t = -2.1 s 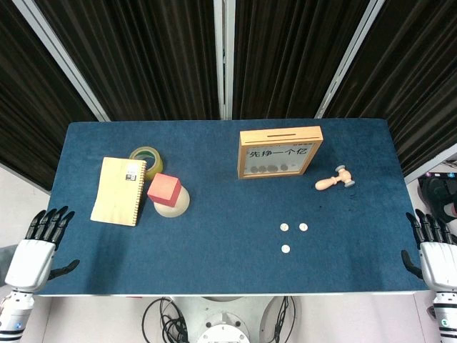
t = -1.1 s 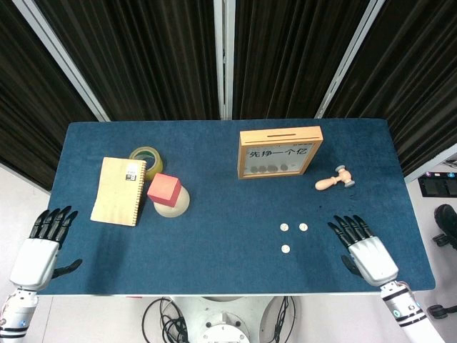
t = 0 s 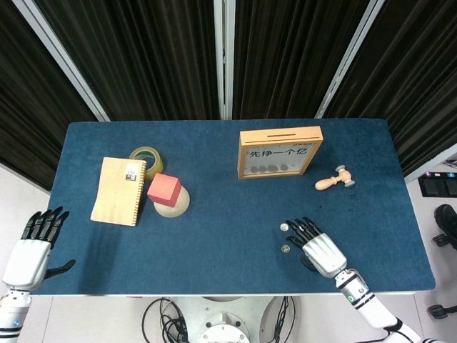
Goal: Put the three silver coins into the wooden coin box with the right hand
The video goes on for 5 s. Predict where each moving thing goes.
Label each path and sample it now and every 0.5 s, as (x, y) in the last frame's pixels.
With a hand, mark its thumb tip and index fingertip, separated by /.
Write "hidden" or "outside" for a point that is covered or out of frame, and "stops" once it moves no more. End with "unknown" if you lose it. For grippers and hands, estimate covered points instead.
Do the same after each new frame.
silver coin: (286, 249) (286, 249) (286, 249) (286, 249) (287, 250) (288, 251) (288, 251) (288, 251) (289, 248) (291, 243) (300, 204)
right hand: (301, 259)/(286, 239) (298, 260)/(282, 237) (294, 258)/(283, 244) (293, 257)/(282, 245) (291, 254)/(284, 246) (290, 253)/(285, 247) (290, 253)/(282, 244) (289, 252)/(280, 243) (289, 250)/(283, 242) (290, 246)/(287, 240) (300, 209)/(297, 203)

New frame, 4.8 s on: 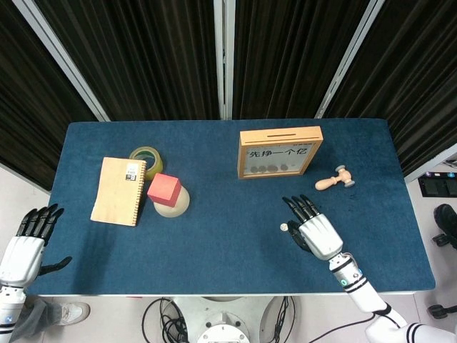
silver coin: (294, 232) (308, 164) (300, 132) (290, 135) (283, 135) (283, 135) (264, 163) (259, 169) stops
right hand: (295, 236)/(291, 229) (308, 169)/(306, 163) (299, 135)/(298, 129) (290, 138)/(288, 132) (284, 138)/(282, 132) (283, 138)/(281, 132) (282, 136)/(277, 108) (277, 153)/(263, 119) (303, 223)/(286, 193) (298, 237)/(285, 217) (294, 234)/(285, 220)

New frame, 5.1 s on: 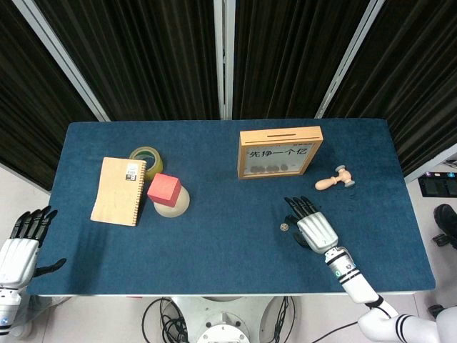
silver coin: (284, 227) (284, 227) (284, 227) (284, 227) (284, 227) (287, 229) (288, 229) (288, 230) (289, 229) (291, 219) (296, 186)
right hand: (293, 234)/(286, 221) (292, 235)/(283, 223) (290, 235)/(282, 224) (290, 234)/(282, 224) (289, 233)/(281, 223) (289, 232)/(284, 226) (288, 233)/(281, 221) (287, 231)/(279, 219) (289, 232)/(285, 226) (291, 222)/(288, 217) (297, 189)/(294, 183)

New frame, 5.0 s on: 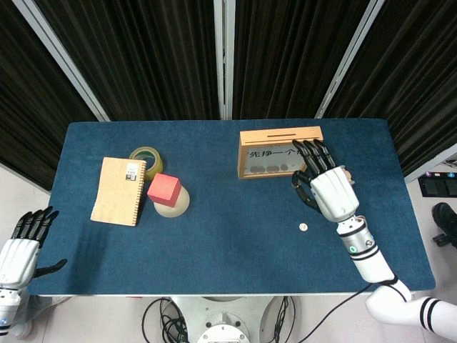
silver coin: (296, 186) (293, 136) (282, 130) (281, 134) (281, 135) (272, 162) (269, 169) stops
right hand: (297, 189)/(294, 183) (293, 139)/(291, 133) (283, 132)/(281, 126) (282, 136)/(280, 131) (282, 137)/(280, 132) (281, 138)/(280, 112) (293, 159)/(286, 124) (320, 211)/(306, 180) (318, 232)/(305, 208) (313, 235)/(303, 217) (312, 235)/(302, 221)

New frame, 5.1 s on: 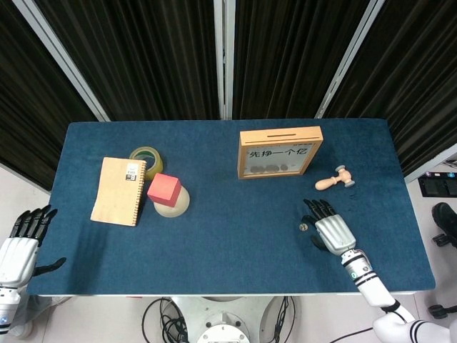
silver coin: (303, 227) (303, 227) (303, 227) (303, 228) (304, 228) (304, 227) (304, 226) (304, 226) (306, 223) (301, 190) (299, 131)
right hand: (311, 236)/(302, 222) (310, 236)/(301, 223) (309, 234)/(302, 224) (308, 232)/(303, 224) (307, 230)/(302, 224) (306, 230)/(302, 224) (306, 229)/(301, 223) (306, 229)/(301, 222) (306, 226)/(303, 220) (302, 193)/(299, 187) (300, 134)/(298, 129)

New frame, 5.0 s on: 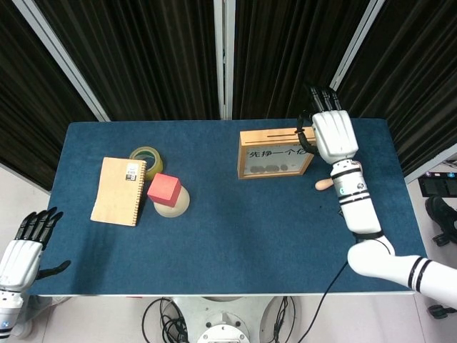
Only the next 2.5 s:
silver coin: (299, 131) (278, 131) (279, 133) (282, 137) (274, 159) (274, 166)
right hand: (300, 134)/(298, 129) (278, 133)/(277, 128) (280, 136)/(278, 130) (283, 138)/(282, 131) (281, 137)/(286, 106) (317, 155)/(311, 115)

